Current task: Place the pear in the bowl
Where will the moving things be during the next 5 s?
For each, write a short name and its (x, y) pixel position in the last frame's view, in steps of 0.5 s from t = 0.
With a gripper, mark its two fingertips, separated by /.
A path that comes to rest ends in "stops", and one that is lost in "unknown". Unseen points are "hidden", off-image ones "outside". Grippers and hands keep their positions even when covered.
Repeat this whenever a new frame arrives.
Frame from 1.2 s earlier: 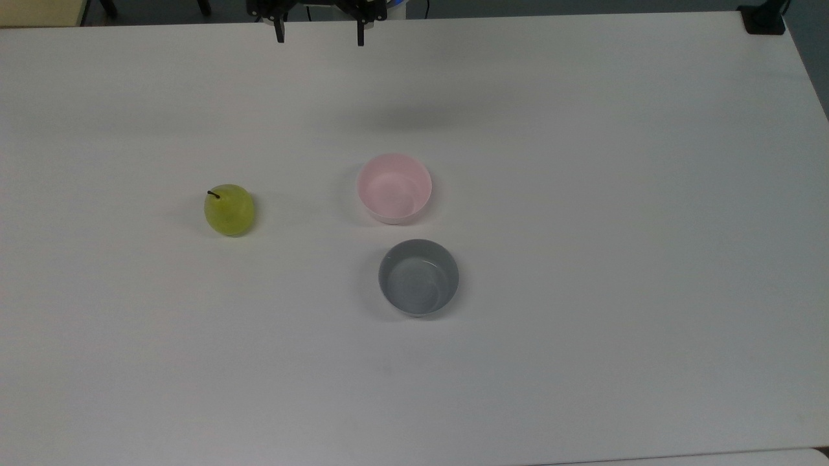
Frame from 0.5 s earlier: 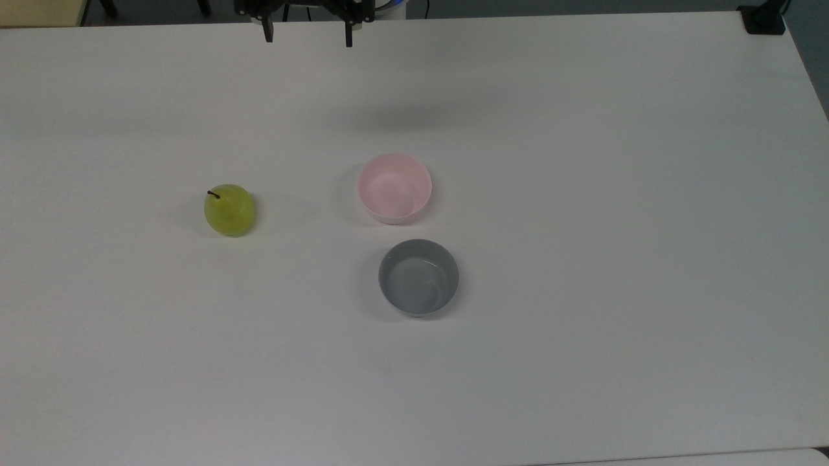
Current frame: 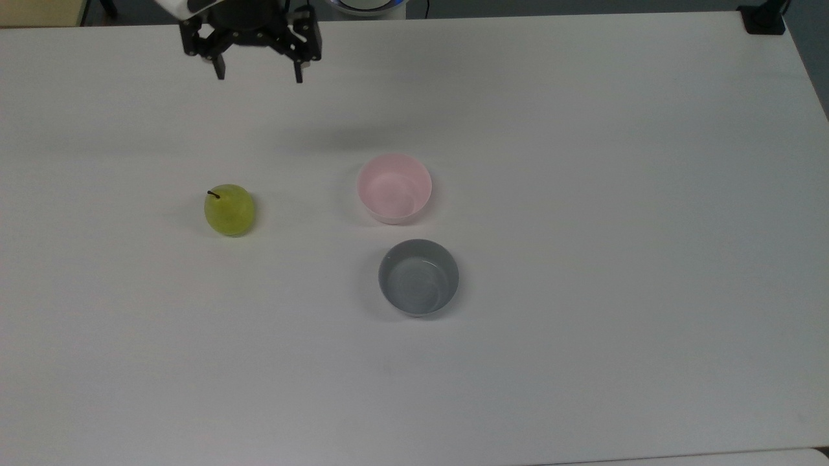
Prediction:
green pear: (231, 210) (231, 210) (231, 210) (231, 210) (227, 202) (211, 169) (239, 133) (341, 133) (399, 137) (404, 171) (399, 187)
gripper: (227, 78)/(296, 82) (198, 132)/(263, 132) (201, 191)/(260, 189) (203, 218)/(260, 216) (208, 224)/(253, 222) (184, 174)/(234, 175) (204, 133)/(258, 135) (326, 133)/(378, 133) (377, 150)/(425, 147) (383, 186)/(428, 183) (379, 202)/(423, 199)

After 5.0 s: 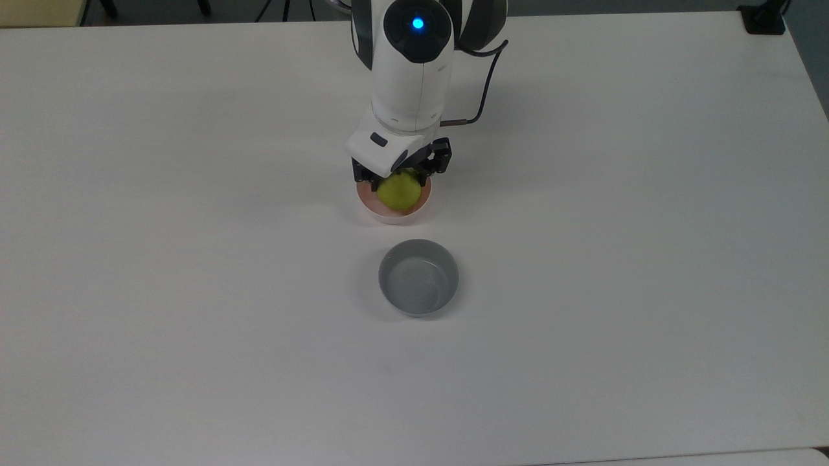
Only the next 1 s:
gripper: (379, 202)/(423, 199) (372, 201)/(428, 198) (343, 145)/(407, 147)

